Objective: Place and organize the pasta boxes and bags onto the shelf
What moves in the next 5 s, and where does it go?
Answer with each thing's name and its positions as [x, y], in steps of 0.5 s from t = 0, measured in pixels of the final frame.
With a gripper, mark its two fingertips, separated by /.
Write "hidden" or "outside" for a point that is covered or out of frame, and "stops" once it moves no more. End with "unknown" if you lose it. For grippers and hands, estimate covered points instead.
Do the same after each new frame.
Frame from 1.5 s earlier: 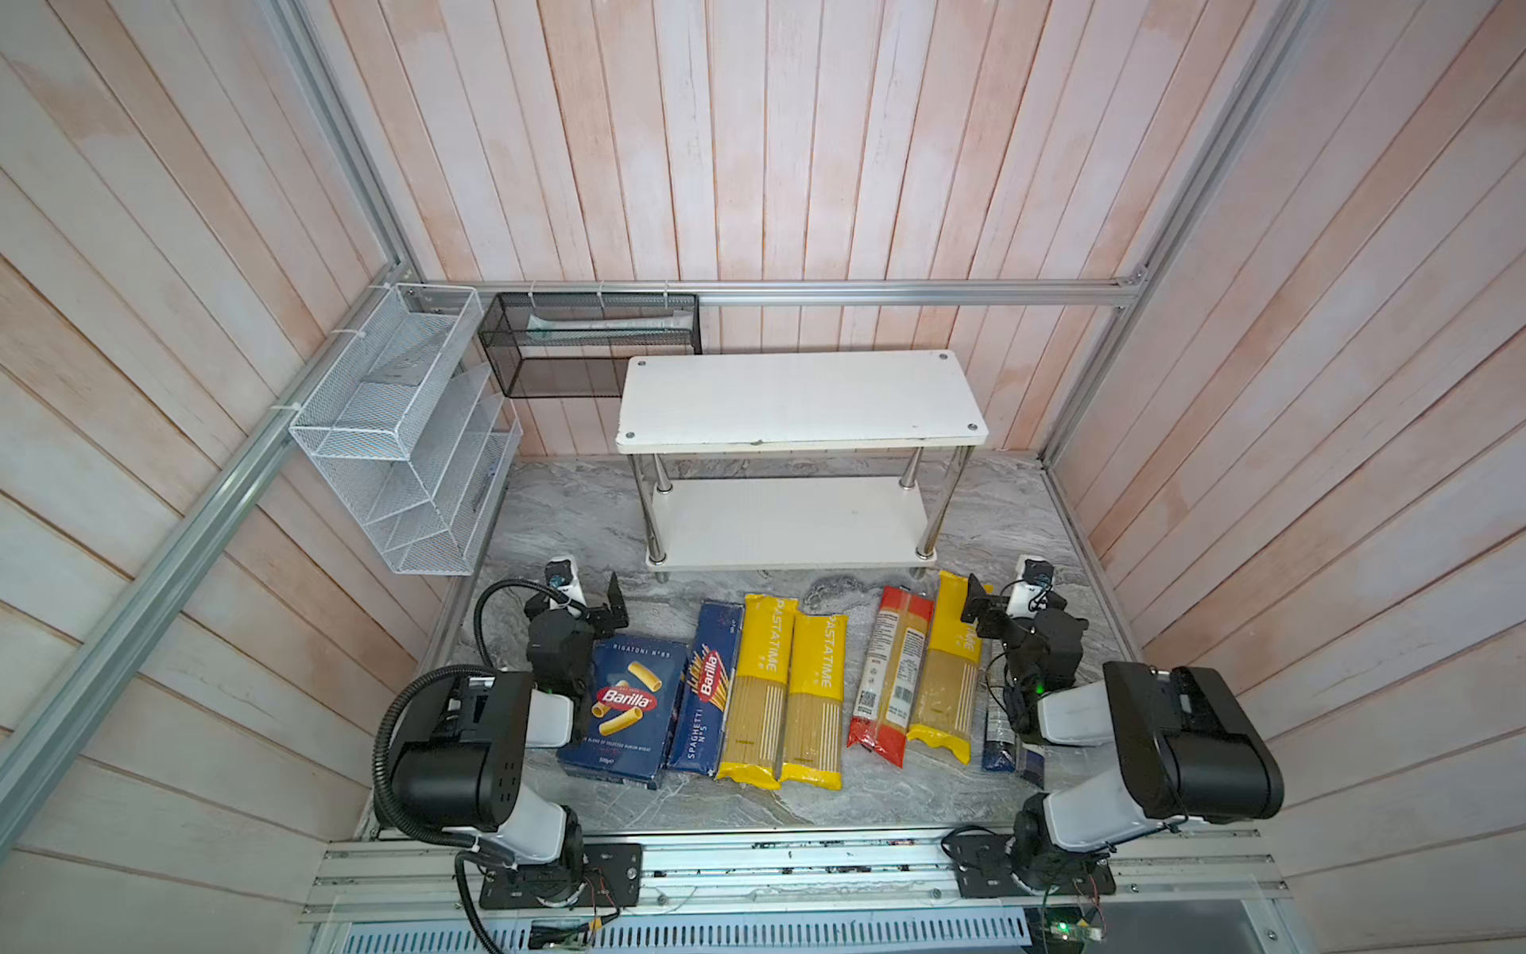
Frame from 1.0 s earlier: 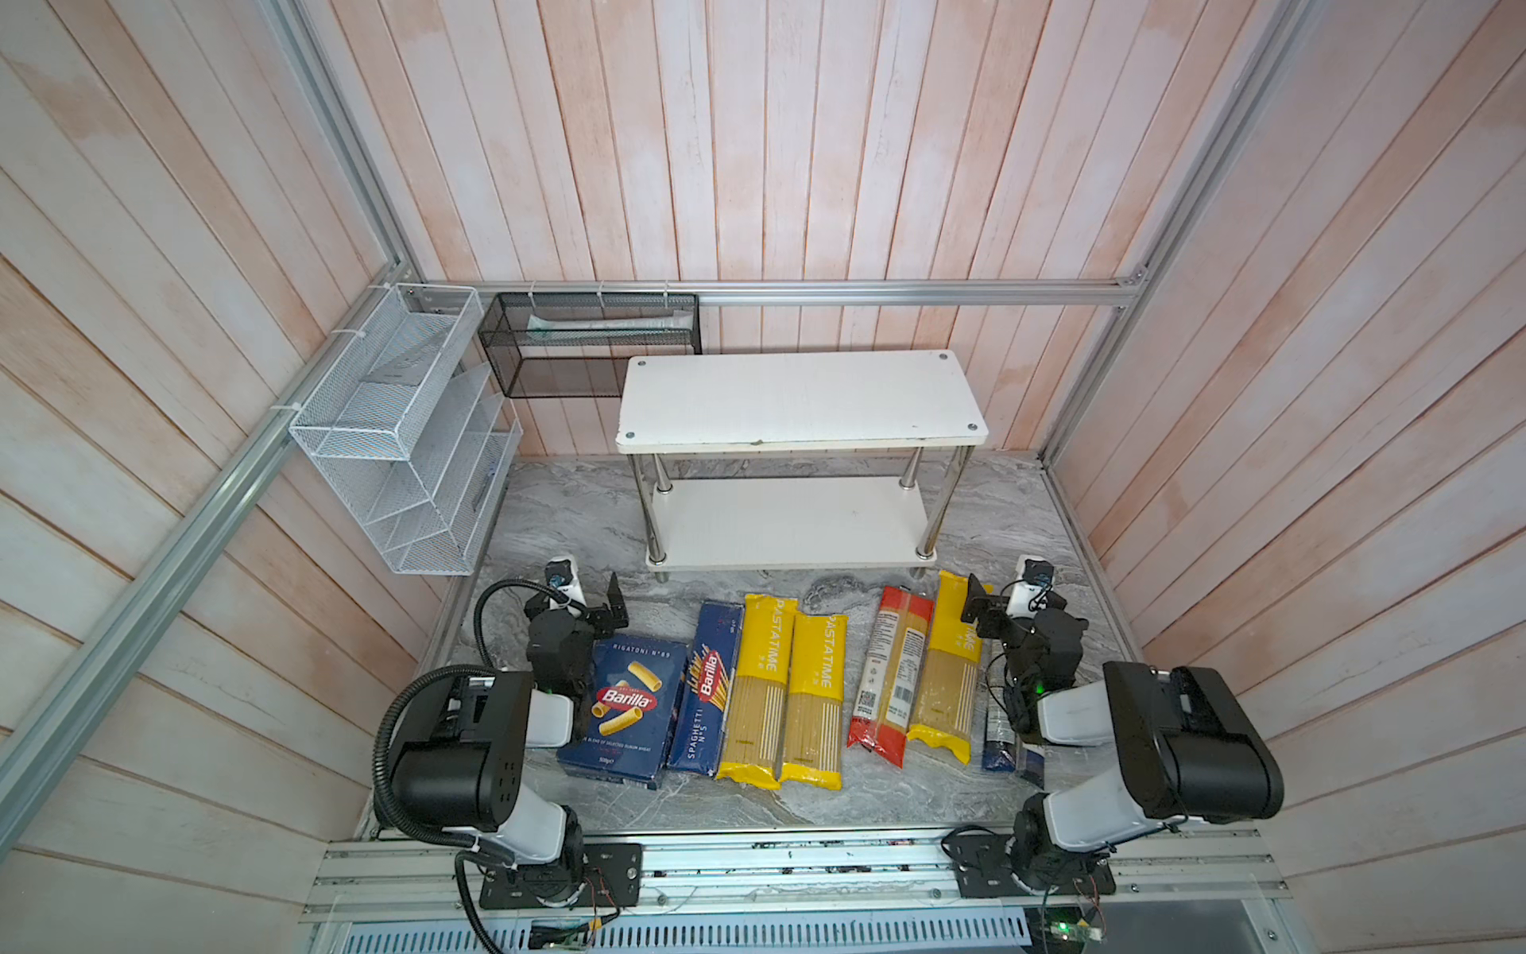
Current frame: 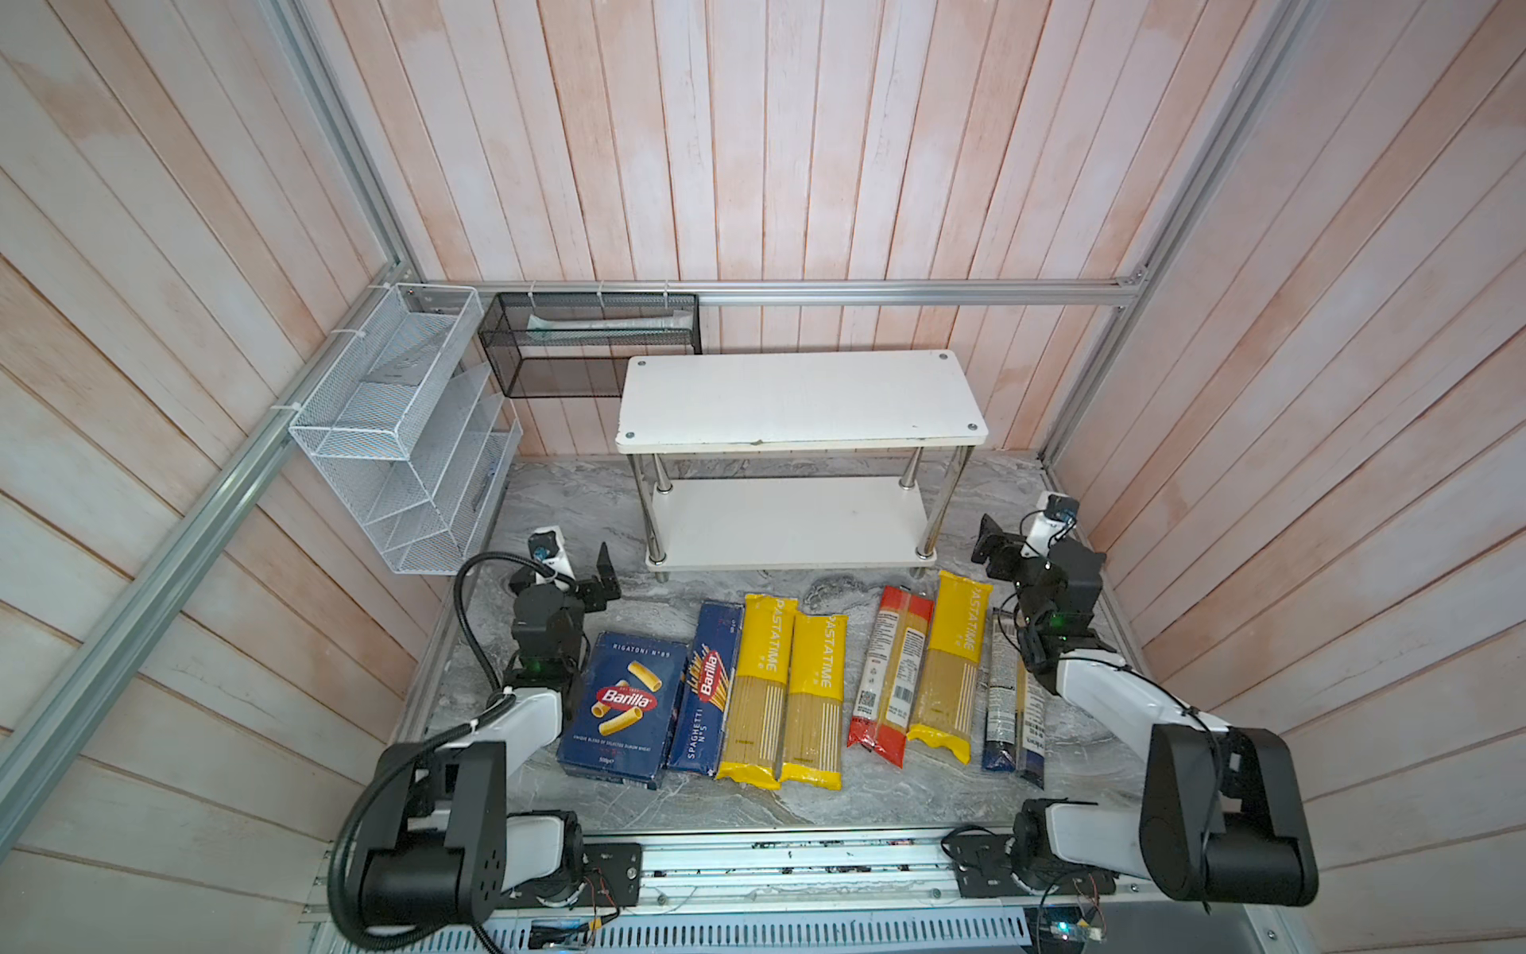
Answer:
robot's left gripper: [543, 554]/[604, 546] [637, 554]/[693, 560] [650, 590]/[702, 596] stops
robot's right gripper: [984, 518]/[1041, 528] [897, 592]/[951, 597] [880, 656]/[933, 664] [865, 671]/[919, 678] [861, 672]/[915, 675] [865, 678]/[919, 682] [872, 688]/[927, 693] [868, 683]/[923, 688] [858, 683]/[910, 684] [859, 688]/[912, 691] [866, 698]/[919, 702]

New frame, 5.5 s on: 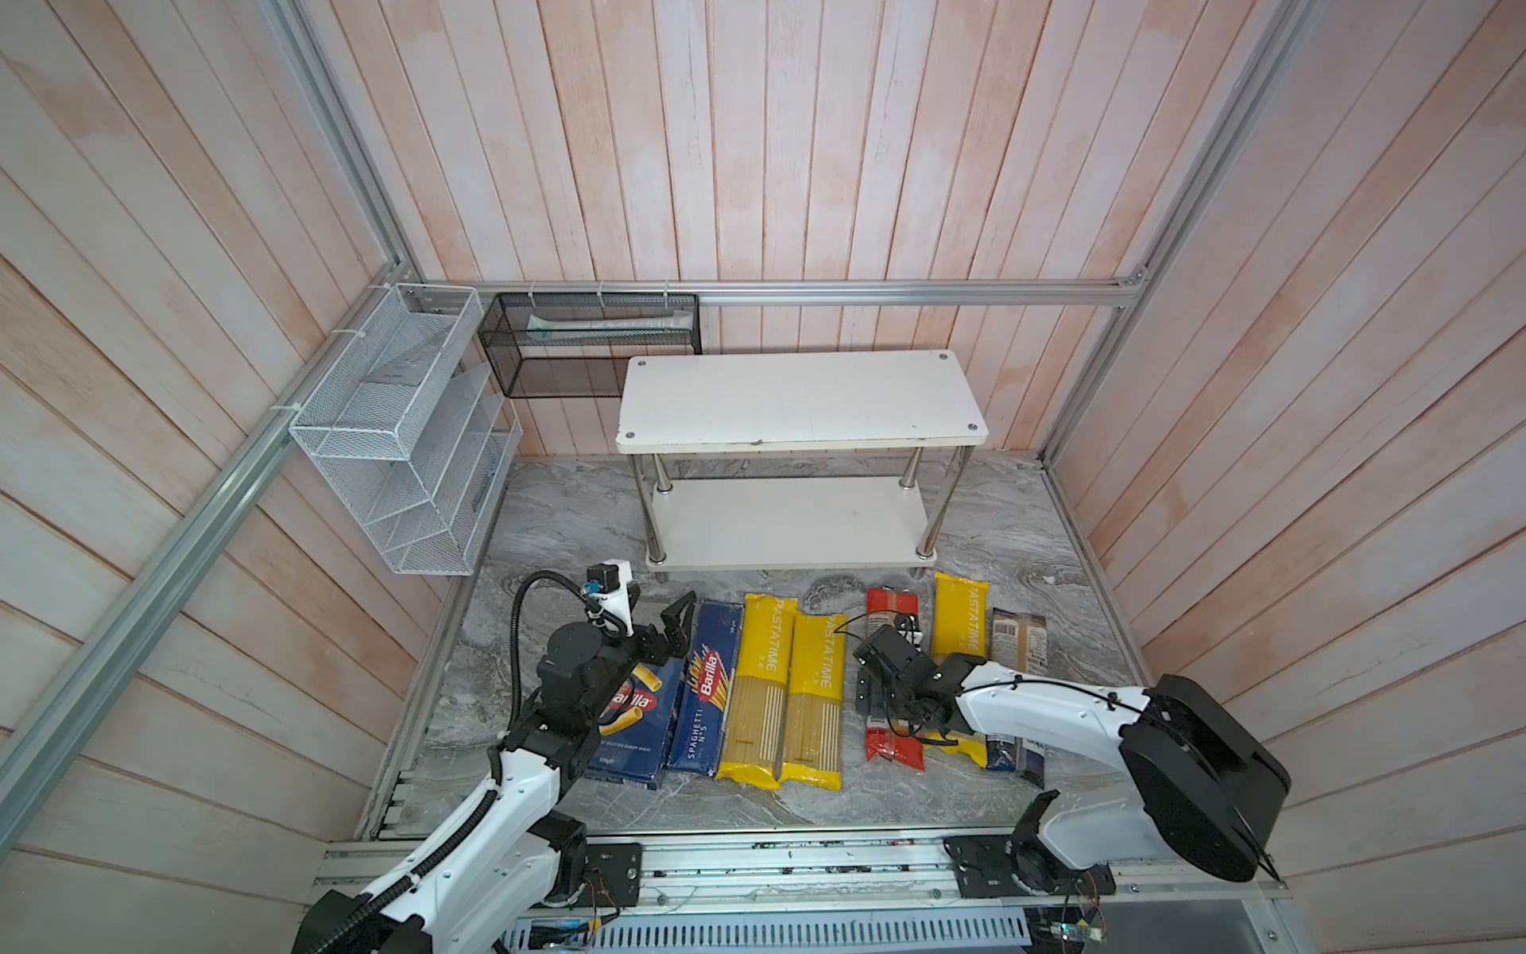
red spaghetti bag: [894, 677] [894, 677] [894, 677] [896, 677] [897, 683] [897, 684] [897, 681] [896, 673] [894, 650] [892, 623] [893, 600]
robot's right gripper: [866, 691]/[919, 696] [865, 677]/[918, 683] [871, 675]/[911, 679] [875, 674]/[905, 678] [880, 684]/[901, 686] [881, 684]/[898, 686] [883, 675]/[897, 676] [884, 674]/[897, 674] [881, 646]/[894, 645] [881, 619]/[894, 618] [883, 604]/[896, 600]

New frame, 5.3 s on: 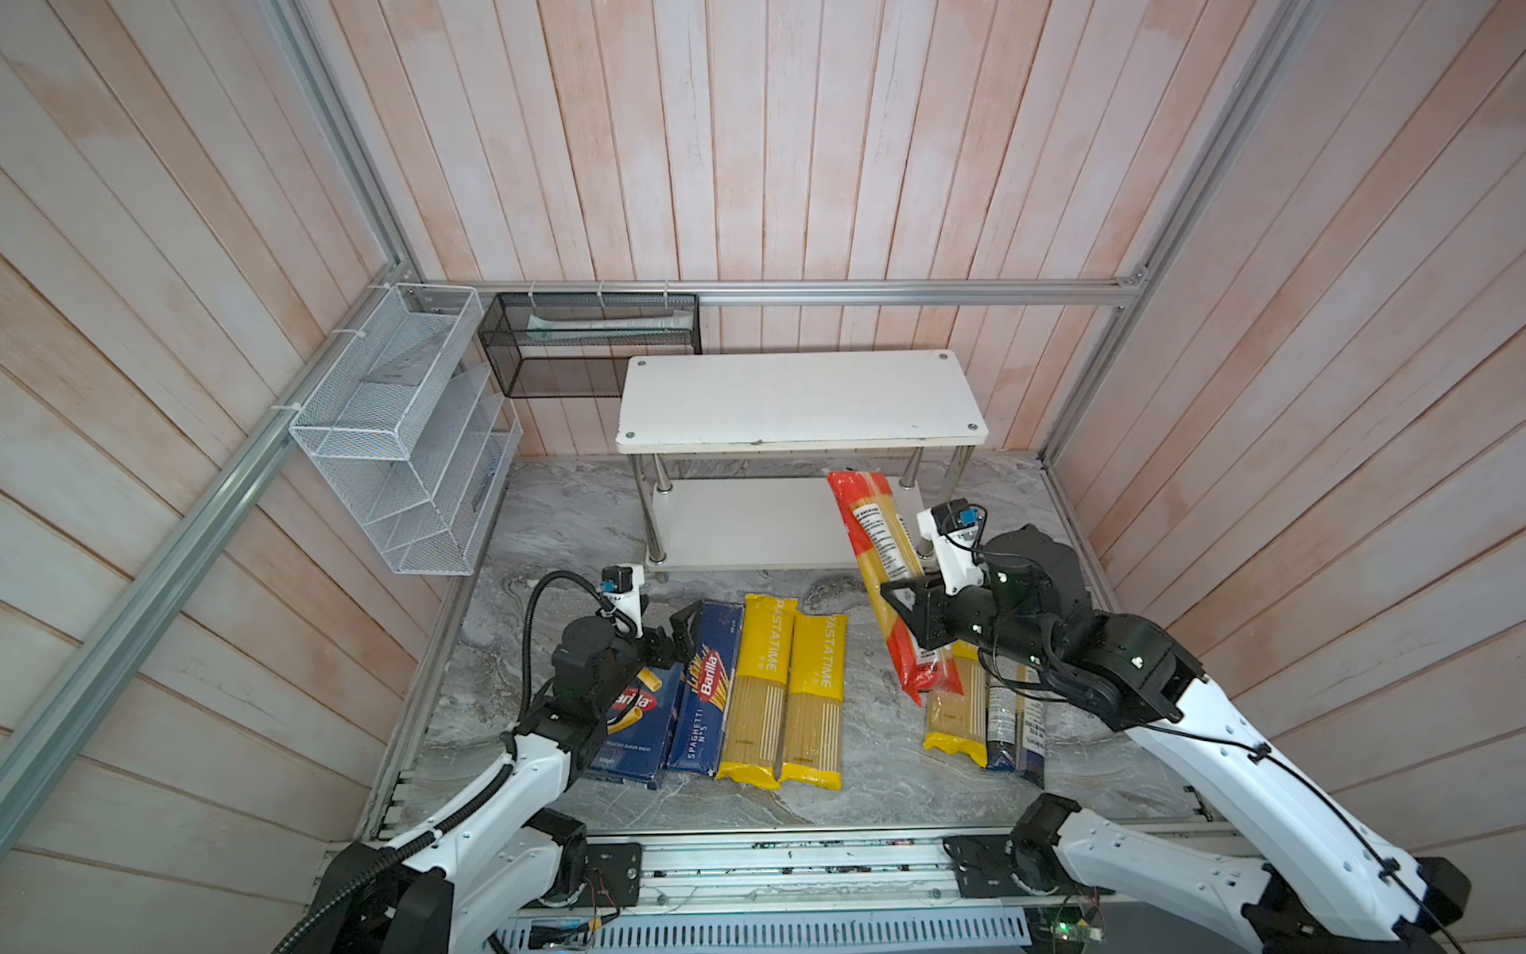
red spaghetti bag: [894, 587] [911, 525] [938, 465] [946, 415] [941, 388] [937, 380] [935, 379] [933, 381] [929, 394] stops
robot's right gripper: [882, 587]/[895, 583] [898, 527]/[912, 525] [925, 473]/[938, 473] [929, 418]/[941, 419] [927, 397]/[938, 398] [924, 381]/[935, 384] [919, 382]/[930, 384] [919, 380]/[930, 383] [920, 366]/[939, 371] [933, 371]/[959, 373] [951, 447]/[980, 446]

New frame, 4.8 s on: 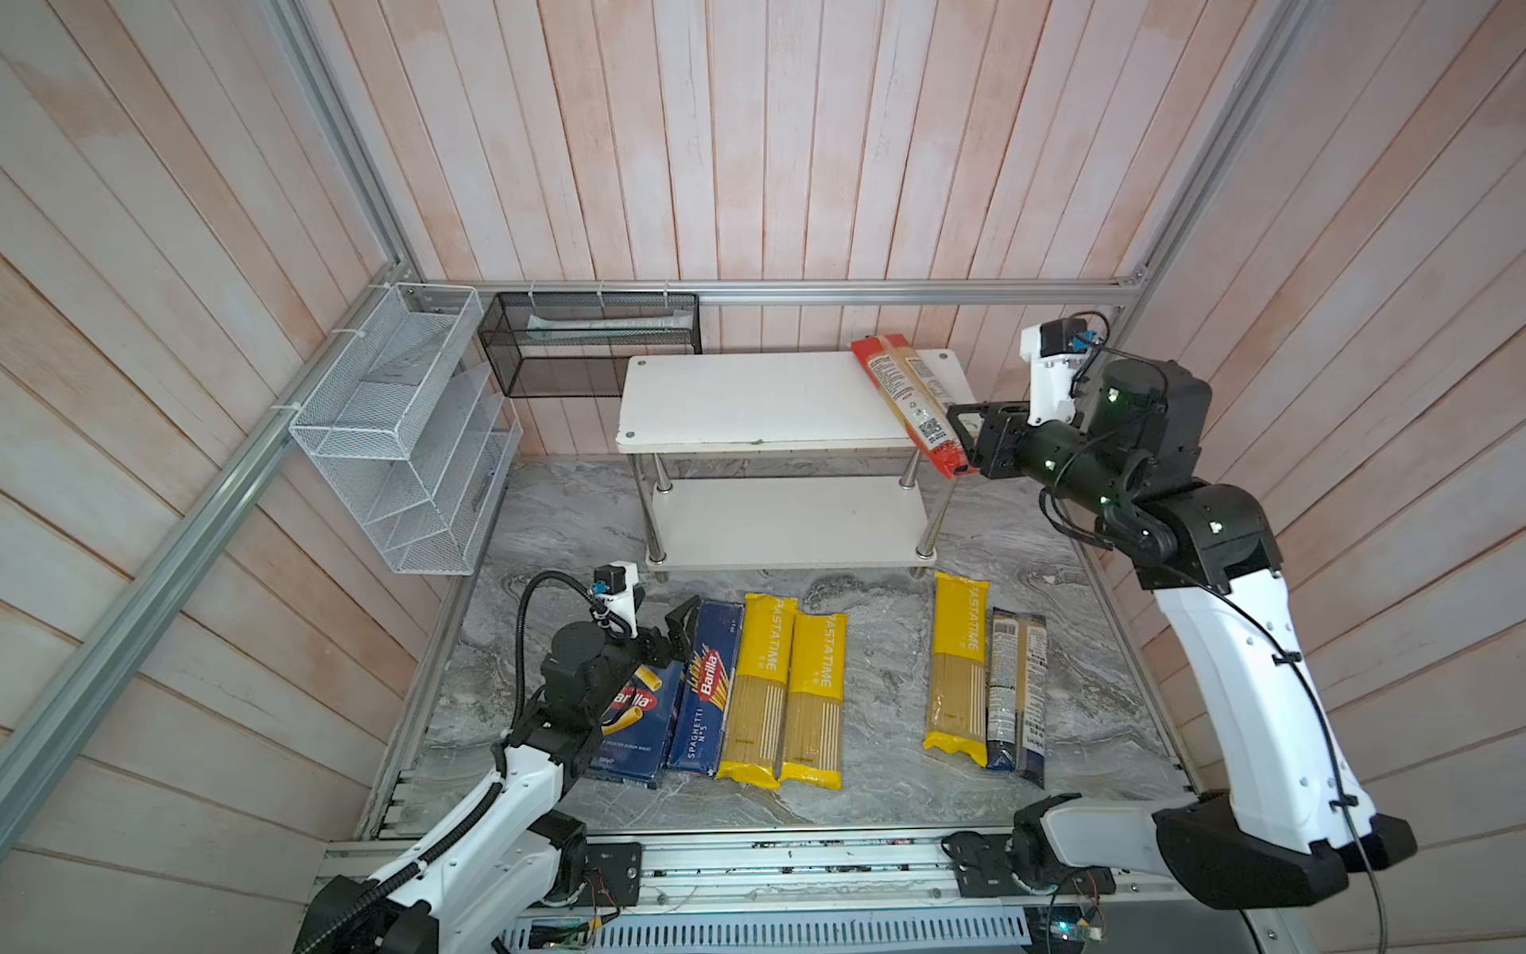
robot's left gripper: [644, 590]/[697, 600] [645, 591]/[698, 601] [645, 593]/[699, 602] [646, 593]/[699, 602] [645, 593]/[699, 602] [645, 592]/[699, 602] [651, 592]/[702, 605] [646, 590]/[699, 604] [656, 596]/[707, 611] [679, 601]/[727, 622] [679, 597]/[728, 618]
robot's right gripper: [947, 412]/[976, 411] [954, 466]/[985, 466] [936, 479]/[965, 478] [922, 473]/[950, 472] [903, 469]/[930, 469] [885, 462]/[910, 461] [838, 503]/[864, 496] [857, 590]/[887, 582] [890, 634]/[923, 636] [922, 593]/[969, 609] [935, 602]/[992, 623]

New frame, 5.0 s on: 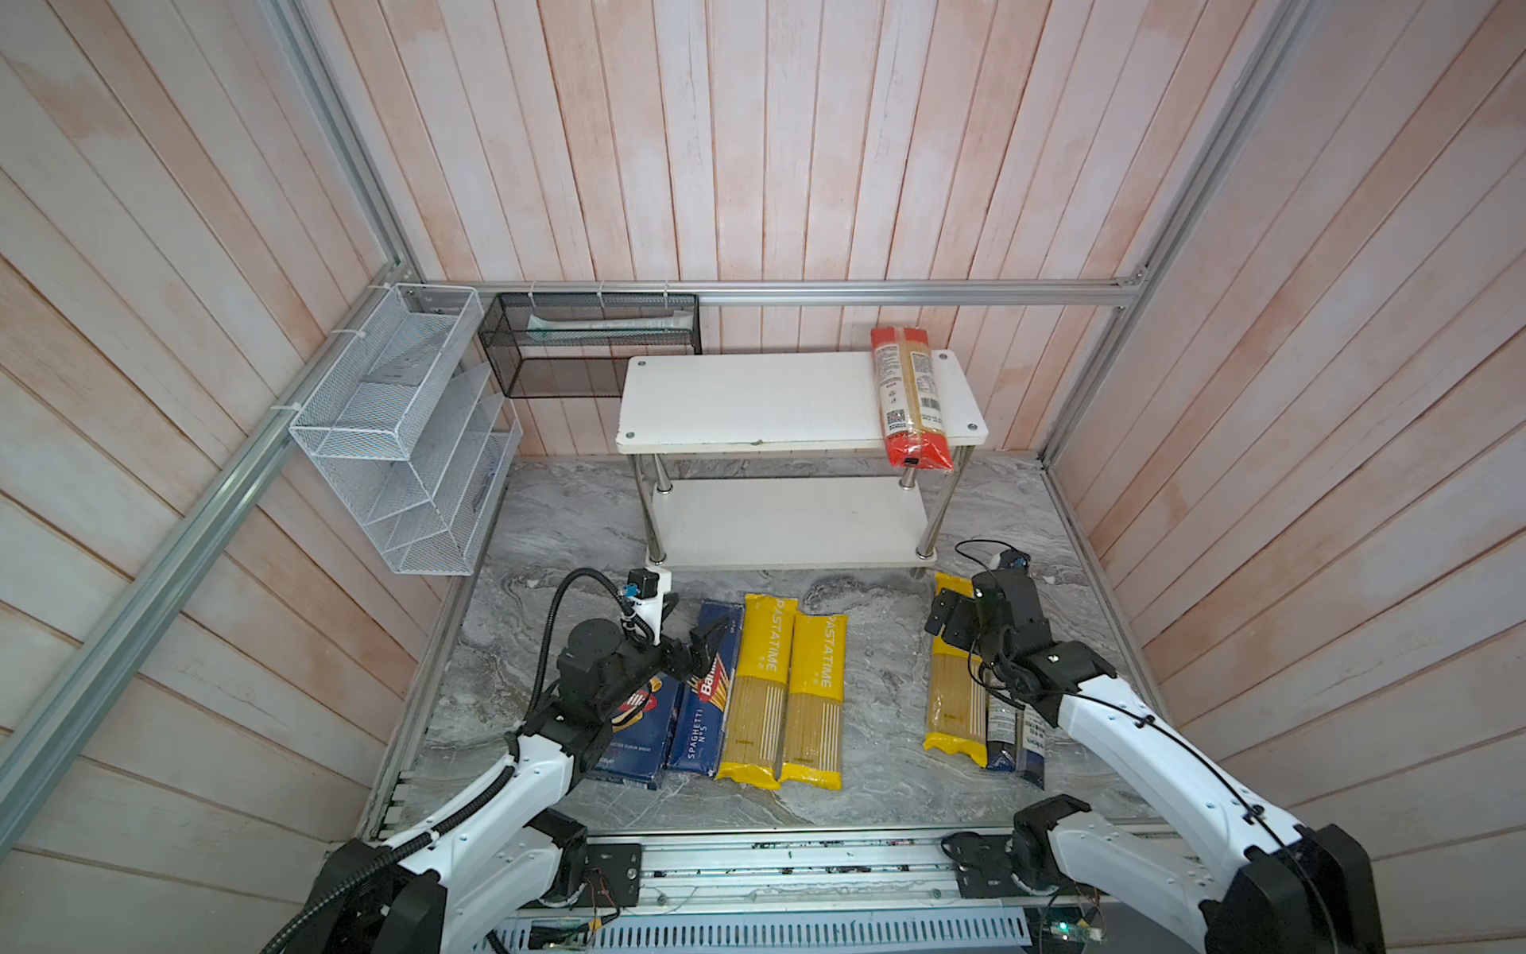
yellow spaghetti bag: [958, 668] [958, 668] [958, 668] [958, 668] [952, 668] [936, 668] [922, 668] stops
robot's right gripper: [935, 602]/[992, 623] [931, 610]/[988, 631] [940, 618]/[995, 641] [932, 624]/[986, 646] [921, 626]/[974, 646] [894, 631]/[947, 644] [885, 632]/[939, 640] [893, 645]/[948, 653] [886, 659]/[939, 665] [885, 668]/[940, 674] [880, 662]/[935, 662]

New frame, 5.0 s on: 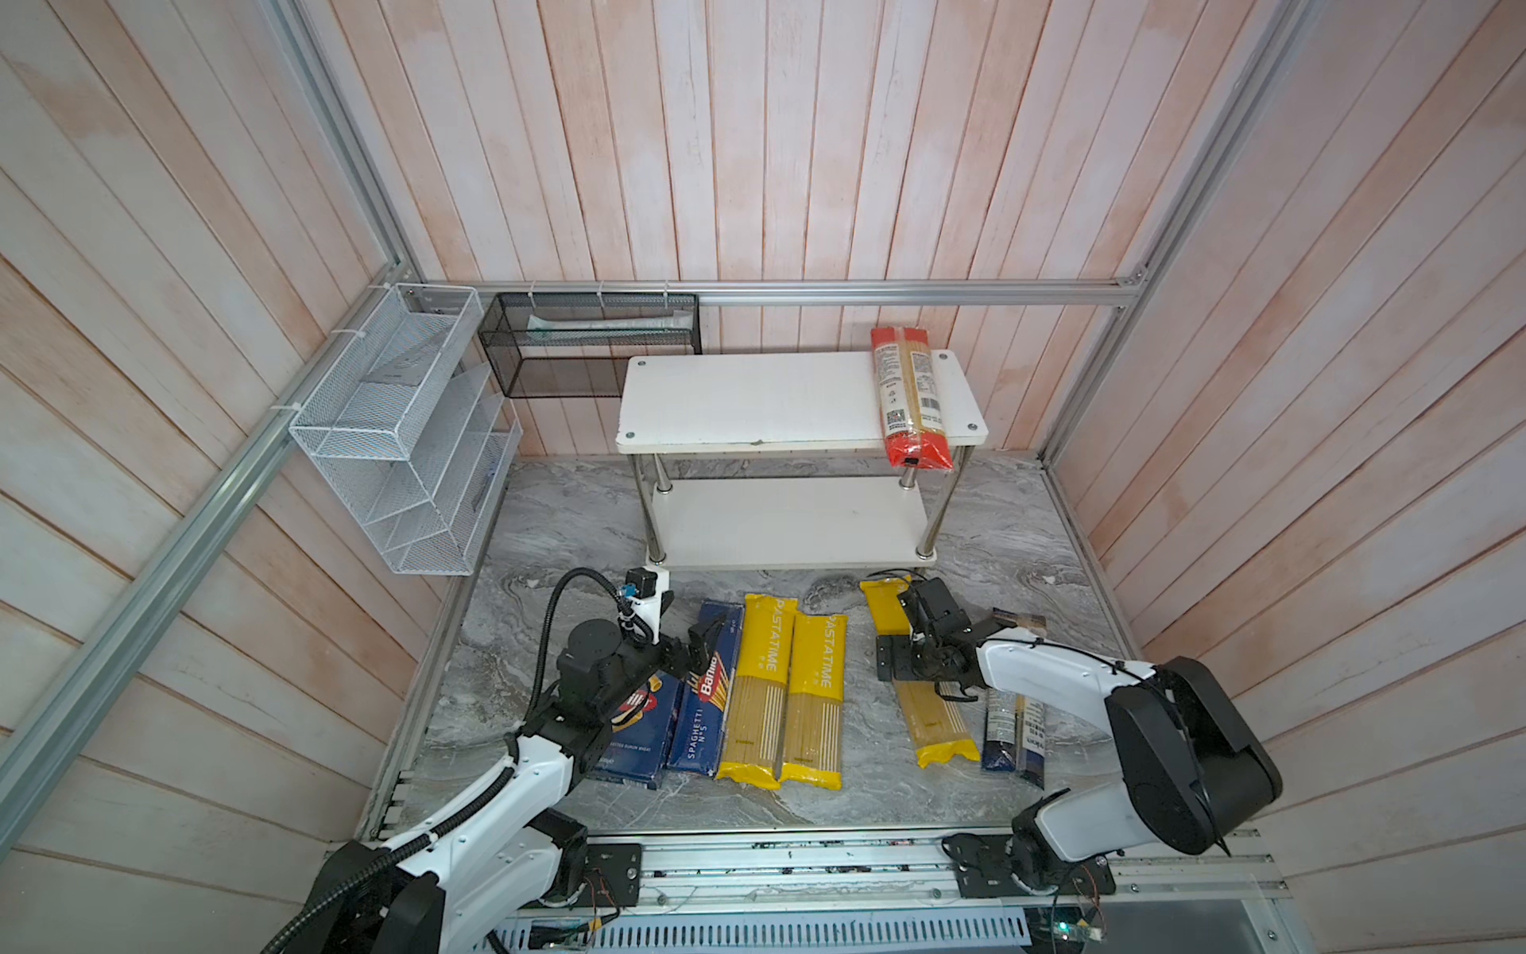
yellow spaghetti bag: [920, 673] [920, 673] [916, 673] [916, 673] [915, 678] [913, 684] [913, 677] [905, 659] [876, 637] [858, 607] [851, 589]
robot's right gripper: [880, 662]/[935, 662] [881, 656]/[931, 656] [880, 658]/[929, 659] [883, 660]/[928, 661] [887, 667]/[917, 668] [894, 670]/[912, 671] [897, 658]/[912, 660] [892, 640]/[904, 641] [860, 621]/[871, 621] [844, 594]/[855, 593] [833, 567]/[844, 564]

